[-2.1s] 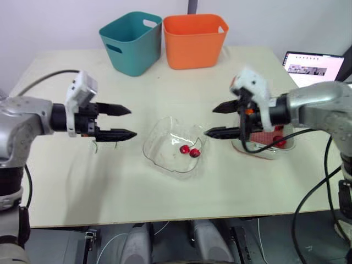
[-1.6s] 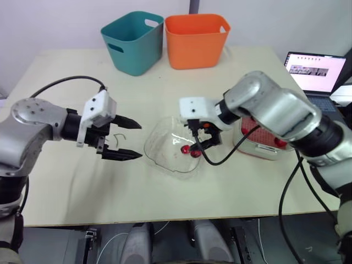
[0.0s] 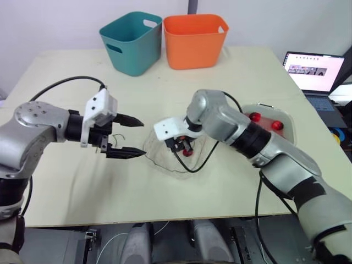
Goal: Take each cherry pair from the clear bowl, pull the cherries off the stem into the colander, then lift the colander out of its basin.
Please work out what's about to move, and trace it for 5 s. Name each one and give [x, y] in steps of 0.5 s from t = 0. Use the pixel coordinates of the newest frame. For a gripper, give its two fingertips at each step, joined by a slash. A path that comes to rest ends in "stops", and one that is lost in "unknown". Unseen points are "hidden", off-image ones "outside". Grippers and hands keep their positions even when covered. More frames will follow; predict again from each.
red cherry: [178, 148] [163, 152] [163, 153] [163, 153] [163, 153] [166, 148] [167, 127] [159, 107] [158, 107] [158, 104] [155, 102]
red cherry: [188, 152] [174, 153] [174, 155] [174, 155] [175, 154] [177, 147] [181, 125] [174, 103] [172, 104] [172, 104] [169, 100]
green forked cherry stem: hidden [172, 142] [173, 144] [173, 144] [173, 143] [174, 136] [177, 112] [171, 90] [169, 90] [169, 89] [166, 86]
left gripper: [144, 125]/[146, 153] [145, 122]/[147, 150] [142, 119]/[145, 146] [142, 123]/[145, 150] [143, 125]/[145, 152] [143, 117]/[147, 143] [146, 87]/[152, 110] [166, 67]/[171, 87] [173, 73]/[179, 91] [175, 82]/[175, 85] [172, 80]/[172, 82]
right gripper: [184, 144]/[190, 151] [171, 147]/[173, 150] [175, 145]/[175, 147] [174, 148]/[173, 155] [172, 151]/[171, 160] [174, 144]/[174, 151] [177, 121]/[179, 130] [169, 97]/[172, 110] [169, 99]/[171, 111] [168, 98]/[171, 111] [180, 82]/[174, 110]

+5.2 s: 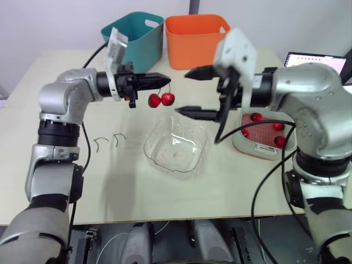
red cherry: [154, 101] [160, 96] [163, 96] [161, 96] [162, 92] [168, 99] [173, 106] [174, 105] [176, 102] [178, 101] [179, 99]
red cherry: [168, 99] [174, 95] hidden hidden hidden [245, 110] [275, 123] [265, 134] hidden hidden hidden
green forked cherry stem: [165, 85] [173, 80] [176, 79] [175, 79] [174, 76] [180, 85] [184, 93] [185, 91] [187, 88] [189, 86] [190, 85]
left gripper: [171, 79]/[171, 81] [179, 72]/[180, 74] [183, 71]/[184, 74] [182, 71]/[183, 73] [180, 66]/[180, 68] [186, 76]/[186, 78] [190, 85]/[190, 87] [191, 83]/[191, 85] [194, 79]/[194, 81] [196, 77]/[196, 79] [197, 75]/[197, 77]
right gripper: [184, 76]/[175, 109] [177, 91]/[167, 97] [170, 89]/[162, 93] [171, 95]/[166, 99] [176, 115]/[172, 118] [236, 107]/[232, 111] [275, 114]/[263, 119] [258, 112]/[239, 120] [210, 103]/[192, 111] [178, 98]/[163, 105] [172, 106]/[165, 109]

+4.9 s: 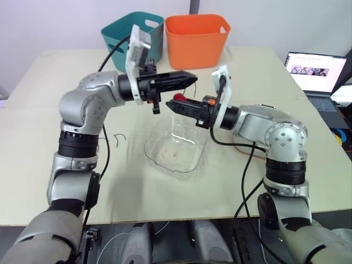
red cherry: [179, 100] [178, 96] [176, 102] [179, 103] [181, 104] [189, 107] [226, 112] [262, 117] [266, 126] hidden hidden
green forked cherry stem: [190, 87] [191, 79] [188, 85] [191, 86] [192, 87] [189, 90] [183, 99] [177, 109] [174, 111] [146, 108] [118, 129]
left gripper: [197, 77]/[197, 79] [197, 68]/[197, 70] [194, 74]/[194, 76] [196, 76]/[197, 78] [198, 77]/[198, 79] [195, 79]/[195, 82] [189, 89]/[190, 91] [184, 98]/[185, 101] [180, 101]/[181, 103] [149, 98]/[150, 99] [119, 120]/[120, 122]
right gripper: [173, 100]/[166, 103] [169, 131]/[165, 135] [184, 114]/[175, 119] [181, 101]/[167, 106] [174, 101]/[166, 104] [182, 105]/[175, 108] [219, 110]/[212, 113] [256, 115]/[250, 117] [272, 112]/[257, 118] [216, 115]/[202, 134] [161, 133]/[152, 160]

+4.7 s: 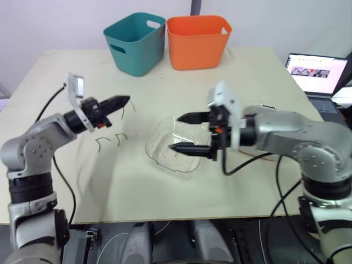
red cherry: hidden hidden hidden [255, 130] [254, 129] [253, 128] [252, 127] [254, 127] [258, 123] [267, 107] [266, 114]
red cherry: hidden hidden hidden [274, 131] [273, 130] [272, 130] [272, 130] [273, 130] [275, 126] [282, 108] [281, 116]
green forked cherry stem: [128, 107] [114, 135] [109, 143] stops
pale green colander: [264, 131] [264, 131] [264, 131] [264, 131] [264, 131] [264, 131] [264, 131] [265, 130] [269, 124] [279, 105] [278, 112]
dark red cherry: hidden [256, 117] [256, 117] [256, 117] [256, 117] [256, 117] [256, 117] [257, 117] [260, 113] [267, 96] [266, 103]
red cherry: hidden hidden hidden [244, 133] [244, 133] [244, 133] [244, 133] [245, 132] [248, 126] [256, 111] [256, 117]
red cherry: hidden [279, 125] [279, 125] [279, 125] [279, 125] [279, 125] [279, 125] hidden hidden [292, 105] [291, 113]
red cherry: hidden hidden hidden [282, 142] [281, 142] [281, 141] [281, 141] hidden hidden [293, 115] hidden
left gripper: [129, 96]/[130, 98] [117, 124]/[118, 126] [105, 119]/[112, 125] [99, 101]/[112, 115] [114, 98]/[124, 118] [161, 117]/[162, 148] [175, 128]/[174, 163] [177, 128]/[176, 163] [175, 124]/[176, 158] [167, 118]/[169, 149] [161, 115]/[163, 143]
right gripper: [177, 119]/[168, 146] [163, 132]/[154, 159] [182, 119]/[171, 142] [255, 99]/[239, 110] [300, 102]/[283, 118] [274, 129]/[268, 153] [264, 138]/[261, 161] [264, 140]/[261, 155] [268, 137]/[264, 145] [279, 121]/[275, 131] [279, 127]/[275, 137]

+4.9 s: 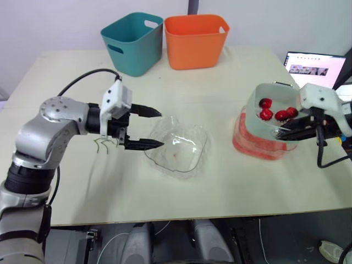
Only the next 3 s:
red cherry: [266, 114] [258, 107] [221, 84] [197, 104] [196, 107] [195, 110] [195, 110]
red cherry: [282, 116] [273, 108] [234, 84] [208, 102] [207, 105] [206, 107] [206, 108]
pale green colander: [278, 112] [270, 105] [232, 79] [204, 99] [203, 102] [202, 105] [202, 106]
dark red cherry: [266, 103] [257, 96] [220, 72] [195, 93] [194, 98] [193, 101] [193, 102]
red cherry: [256, 117] [255, 117] hidden [188, 108] [187, 111] [186, 113] [186, 114]
red cherry: [291, 113] [282, 105] [249, 76] hidden hidden [212, 104] [212, 104]
red cherry: hidden hidden [250, 88] hidden hidden [214, 112] [214, 113]
left gripper: [162, 115]/[164, 144] [156, 111]/[159, 138] [142, 100]/[149, 125] [135, 105]/[144, 129] [122, 106]/[132, 128] [109, 113]/[120, 132] [96, 141]/[107, 157]
right gripper: [279, 127]/[275, 137] [271, 120]/[267, 130] [232, 95]/[229, 105] [208, 108]/[206, 117] [221, 93]/[216, 108] [238, 91]/[230, 110] [273, 144]/[261, 160]

